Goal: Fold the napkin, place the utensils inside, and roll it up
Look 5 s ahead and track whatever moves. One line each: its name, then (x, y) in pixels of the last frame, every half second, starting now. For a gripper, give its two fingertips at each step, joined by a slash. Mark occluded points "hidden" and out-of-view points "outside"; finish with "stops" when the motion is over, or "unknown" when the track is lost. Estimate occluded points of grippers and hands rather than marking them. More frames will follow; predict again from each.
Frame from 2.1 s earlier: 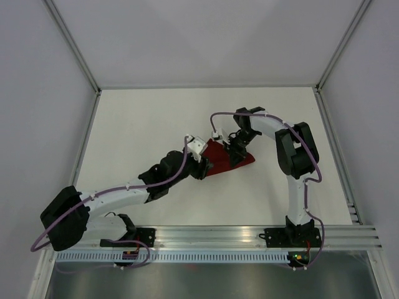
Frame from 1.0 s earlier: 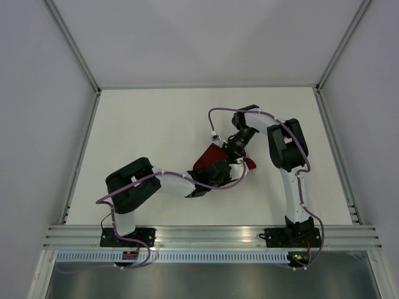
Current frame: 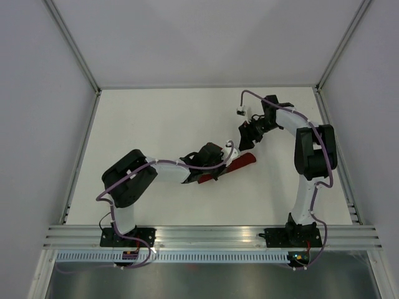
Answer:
robot's left gripper: (225, 170)/(226, 170) (225, 169)/(226, 169) (227, 171)/(227, 171) (227, 176)/(227, 176) (225, 176)/(227, 177) (213, 166)/(217, 167) (188, 149)/(195, 151) (191, 145)/(200, 150) (214, 159)/(220, 168) (224, 160)/(229, 171) (229, 168)/(229, 168)
robot's right gripper: (239, 150)/(244, 142) (247, 156)/(253, 145) (235, 174)/(237, 157) (232, 179)/(232, 165) (232, 175)/(231, 171) (229, 173)/(229, 169) (229, 169)/(229, 166) (229, 169)/(229, 166) (229, 168)/(229, 166) (229, 168)/(229, 166) (231, 169)/(230, 163)

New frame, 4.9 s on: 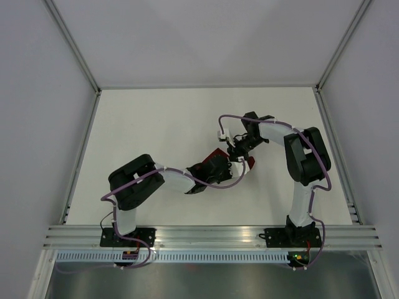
dark red napkin: (223, 163) (222, 163) (222, 164) (222, 166) (222, 171) (222, 172) (223, 169) stops
robot's left gripper: (229, 168)/(229, 168) (229, 166)/(230, 167) (227, 164)/(227, 164) (227, 170)/(227, 171) (227, 175)/(227, 175) (224, 173)/(227, 175) (201, 155)/(207, 156) (197, 150)/(206, 156) (212, 163)/(219, 172) (220, 161)/(226, 173) (224, 167)/(224, 169)
robot's right gripper: (230, 169)/(230, 164) (238, 164)/(240, 153) (247, 158)/(252, 144) (234, 182)/(235, 165) (229, 180)/(228, 169) (229, 176)/(228, 172) (230, 173)/(230, 169) (230, 169)/(229, 166) stops

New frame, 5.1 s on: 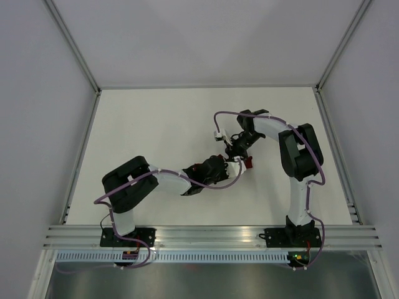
dark red napkin: (223, 166) (226, 165) (227, 165) (229, 168) (228, 174) (226, 172) (224, 169) (224, 167) stops
robot's left gripper: (224, 167)/(225, 169) (227, 165)/(228, 167) (227, 164)/(228, 166) (229, 167)/(230, 168) (227, 173)/(229, 174) (219, 168)/(225, 173) (197, 152)/(206, 159) (201, 152)/(212, 163) (220, 158)/(227, 172) (224, 162)/(228, 176) (224, 164)/(226, 170)
robot's right gripper: (230, 171)/(229, 164) (237, 162)/(240, 153) (249, 158)/(254, 147) (239, 178)/(241, 163) (237, 177)/(238, 167) (235, 174)/(235, 169) (233, 171)/(233, 167) stops

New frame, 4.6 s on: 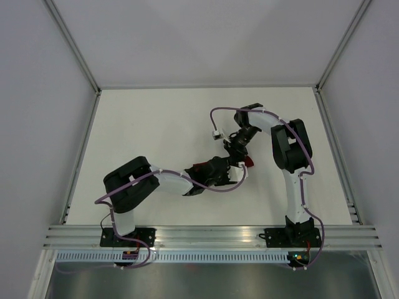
dark red napkin: (224, 165) (226, 166) (227, 167) (227, 167) (229, 166) (232, 165) (234, 165) (237, 164) (240, 160) stops
robot's left gripper: (223, 162)/(226, 174) (226, 165)/(227, 170) (227, 167)/(229, 171) (226, 167)/(228, 170) (229, 166)/(231, 169) (231, 165)/(234, 166) (234, 163)/(239, 165) (235, 163)/(242, 164) (238, 160)/(244, 160) stops
robot's right gripper: (232, 168)/(232, 165) (234, 170)/(234, 164) (243, 141)/(248, 131) (249, 150)/(255, 138) (251, 164)/(252, 161) (253, 169)/(253, 168) (250, 155)/(250, 155) (249, 149)/(249, 149) (245, 142)/(245, 142) (245, 141)/(245, 141) (248, 139)/(248, 139)

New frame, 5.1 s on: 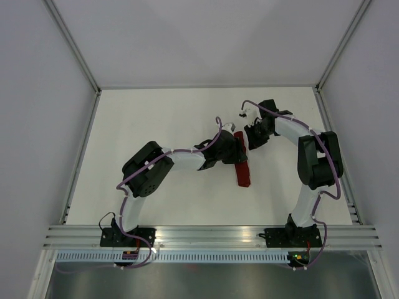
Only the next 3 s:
robot's left gripper: (239, 159)/(246, 158) (238, 158)/(247, 158) (239, 158)/(248, 158) (238, 157)/(249, 157) (229, 147)/(241, 147) (220, 151)/(231, 151) (189, 144)/(201, 144)
robot's right gripper: (250, 148)/(250, 148) (248, 153)/(248, 153) (247, 155)/(247, 155) (247, 155)/(247, 155) (248, 154)/(248, 154) (253, 150)/(253, 150) (280, 136)/(290, 134)

